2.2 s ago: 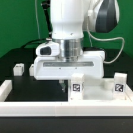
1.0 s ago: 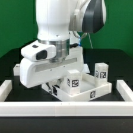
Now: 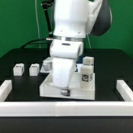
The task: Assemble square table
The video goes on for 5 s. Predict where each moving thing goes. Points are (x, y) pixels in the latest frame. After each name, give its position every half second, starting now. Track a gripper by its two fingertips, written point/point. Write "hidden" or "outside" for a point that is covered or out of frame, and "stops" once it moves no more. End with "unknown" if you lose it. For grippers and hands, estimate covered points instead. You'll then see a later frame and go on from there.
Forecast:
white square tabletop: (69, 85) (71, 85) (73, 85) (74, 87) (74, 89) (75, 91) (79, 92) (83, 92) (93, 93) (92, 93) (91, 93)
white table leg: (87, 77) (91, 76) (95, 75) (97, 75) (97, 75) (96, 75) (95, 75) (98, 75) (105, 75) stops
white table leg: (88, 69) (85, 69) (81, 68) (76, 69) (68, 71) (62, 73) (60, 75) (63, 75) (71, 75) stops
gripper: (65, 94)/(66, 93) (66, 93)/(66, 93) (88, 93)/(87, 92) (88, 93)/(86, 92) (87, 93)/(85, 93) (101, 93)/(98, 92) (104, 93)/(102, 93) (108, 93)/(106, 93) (117, 93)/(115, 93) (117, 94)/(106, 93) (116, 95)/(95, 92)

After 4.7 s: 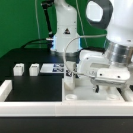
gripper: (116, 94)/(99, 92) (116, 95)/(95, 92) (111, 71)/(88, 67) (66, 57)/(42, 51) (63, 58)/(43, 50) (44, 64)/(33, 55) (38, 64)/(35, 55) (22, 68)/(30, 60) (21, 69)/(35, 62) (19, 67)/(38, 65) (21, 68)/(40, 67)

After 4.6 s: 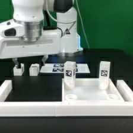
white table leg: (34, 70) (34, 70) (34, 70) (34, 70) (34, 70) (35, 70) (38, 70) (40, 70) (41, 69) (42, 69) (43, 52)
gripper: (20, 67)/(39, 65) (20, 67)/(39, 66) (24, 66)/(42, 64) (27, 68)/(43, 67) (27, 72)/(43, 69) (28, 72)/(44, 69) (34, 71)/(41, 70) (35, 72)/(42, 70) (36, 71)/(43, 69) (37, 72)/(44, 70) (38, 61)/(45, 59)

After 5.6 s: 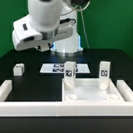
white table leg: (44, 46) (54, 43) (63, 40) (91, 46) (91, 52) (114, 68) (118, 74) (116, 79) (115, 83) (114, 85) (113, 85)
gripper: (39, 48)/(47, 46) (49, 32)/(58, 30) (47, 33)/(57, 32) (88, 41)/(99, 41) (85, 44)/(96, 44) (112, 63)/(122, 62) (114, 66)/(124, 65) (112, 74)/(122, 73) (110, 78)/(120, 77) (110, 80)/(120, 79) (104, 81)/(125, 79)

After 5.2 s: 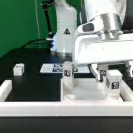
white square tabletop: (90, 93) (90, 93) (90, 93) (90, 93) (91, 93) (96, 93) (98, 93) stops
white table leg: (103, 75) (103, 75) (103, 75) (103, 75) (104, 75) (108, 75) (111, 75) stops
white table leg: (68, 75) (68, 75) (68, 75) (68, 75) (69, 75) (74, 75) (76, 75) stops
white table leg: (113, 85) (113, 85) (113, 85) (113, 85) (114, 85) (118, 85) (120, 85) (122, 85) stops
gripper: (103, 81)/(126, 79) (100, 77)/(124, 75) (103, 81)/(127, 78) (103, 84)/(127, 79) (110, 83)/(122, 81) (113, 82)/(125, 82) (116, 80)/(123, 82) (117, 80)/(126, 82) (110, 80)/outside (113, 80)/outside (118, 79)/(130, 79)

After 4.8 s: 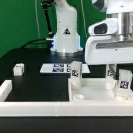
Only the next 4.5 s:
white table leg: (124, 85) (120, 85) (121, 85) (121, 85) stops
gripper: (117, 79)/outside (115, 80)/(126, 81) (117, 80)/(126, 82) (108, 81)/(132, 82) (114, 81)/outside (119, 81)/(132, 79) (116, 80)/(127, 81) (120, 80)/(125, 83) (119, 79)/(131, 83) (112, 80)/outside

